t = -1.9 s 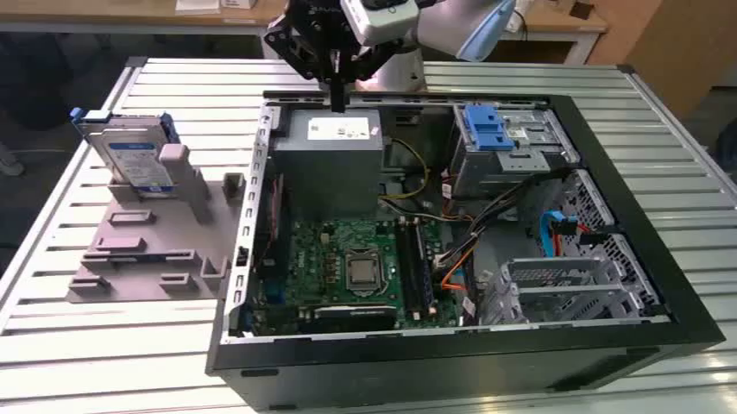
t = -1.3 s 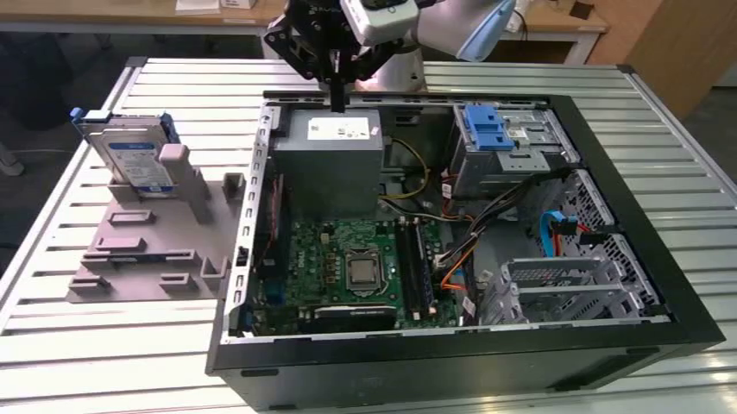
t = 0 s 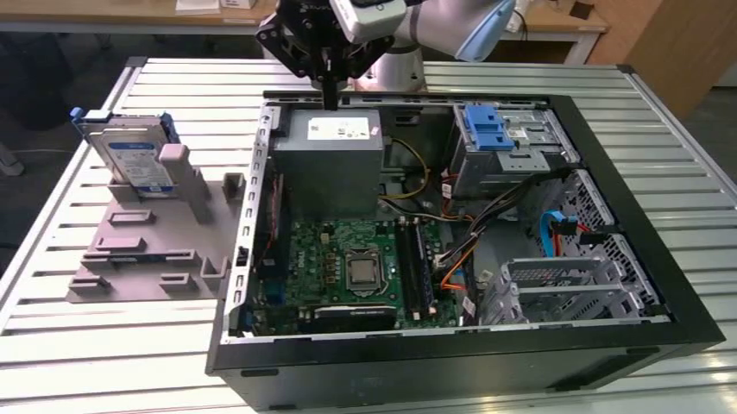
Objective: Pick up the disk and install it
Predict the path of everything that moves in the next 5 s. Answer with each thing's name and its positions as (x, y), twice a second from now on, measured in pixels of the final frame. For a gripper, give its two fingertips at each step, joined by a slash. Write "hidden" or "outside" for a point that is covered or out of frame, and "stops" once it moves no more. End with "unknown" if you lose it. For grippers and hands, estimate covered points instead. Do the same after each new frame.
gripper: (334, 104)/(333, 104) (333, 104)/(332, 104) (333, 104)/(332, 104) (332, 104)/(331, 104) (331, 104)/(330, 104) (330, 104)/(329, 104) (328, 104)/(327, 104) (326, 104)/(325, 104) (324, 104)/(323, 104) (321, 103)/(320, 103) (317, 103)/(317, 103)

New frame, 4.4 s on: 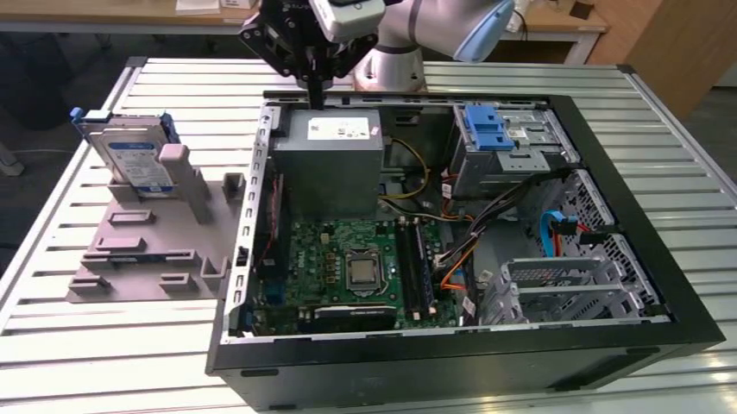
gripper: (321, 104)/(321, 104) (318, 103)/(317, 103) (314, 102)/(313, 102) (310, 102)/(310, 102) (308, 102)/(307, 101) (305, 101)/(305, 101) (303, 101)/(303, 101) (301, 101)/(301, 101) (300, 101)/(299, 101) (297, 101)/(297, 101) (293, 101)/(293, 101)

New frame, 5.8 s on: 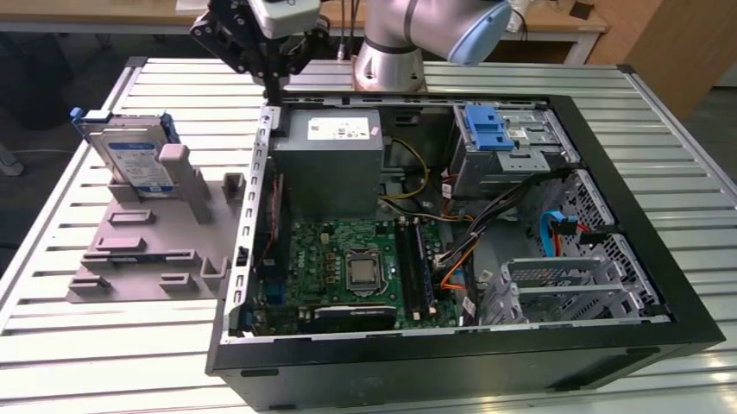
gripper: (281, 100)/(281, 100) (274, 99)/(274, 99) (267, 97)/(267, 97) (259, 96)/(259, 96) (252, 94)/(251, 94) (245, 93)/(245, 93) (241, 91)/(241, 91) (232, 89)/(231, 89) (221, 85)/(221, 85) (214, 84)/(213, 84) (213, 84)/(213, 84)

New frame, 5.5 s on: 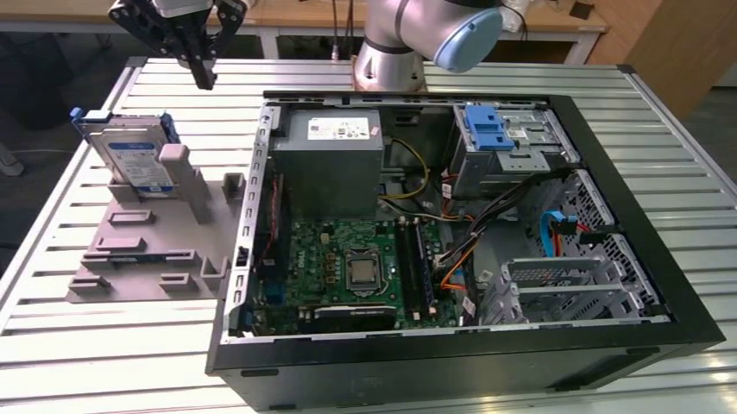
gripper: (211, 84)/(210, 84) (204, 83)/(203, 83) (196, 83)/(196, 83) (189, 82)/(188, 82) (180, 81)/(180, 81) (172, 81)/(171, 81) (163, 80)/(163, 80) (155, 80)/(155, 80) (146, 81)/(146, 81) (138, 85)/(138, 85) (125, 88)/(125, 88)

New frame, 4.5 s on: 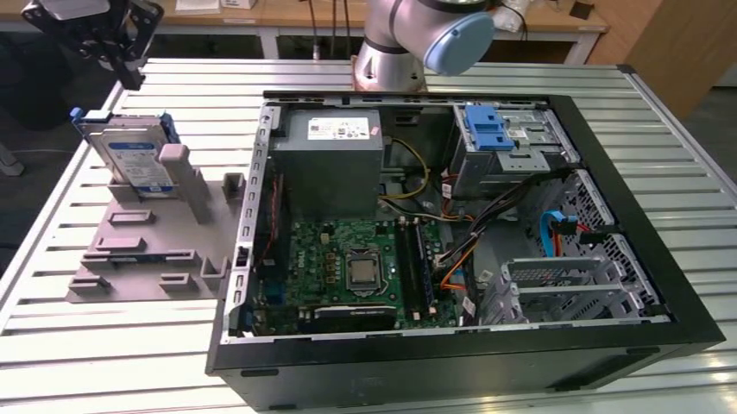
gripper: (138, 85)/(138, 85) (125, 88)/(125, 88) (113, 91)/(112, 91) (100, 93)/(99, 93) (93, 94)/(92, 93) stops

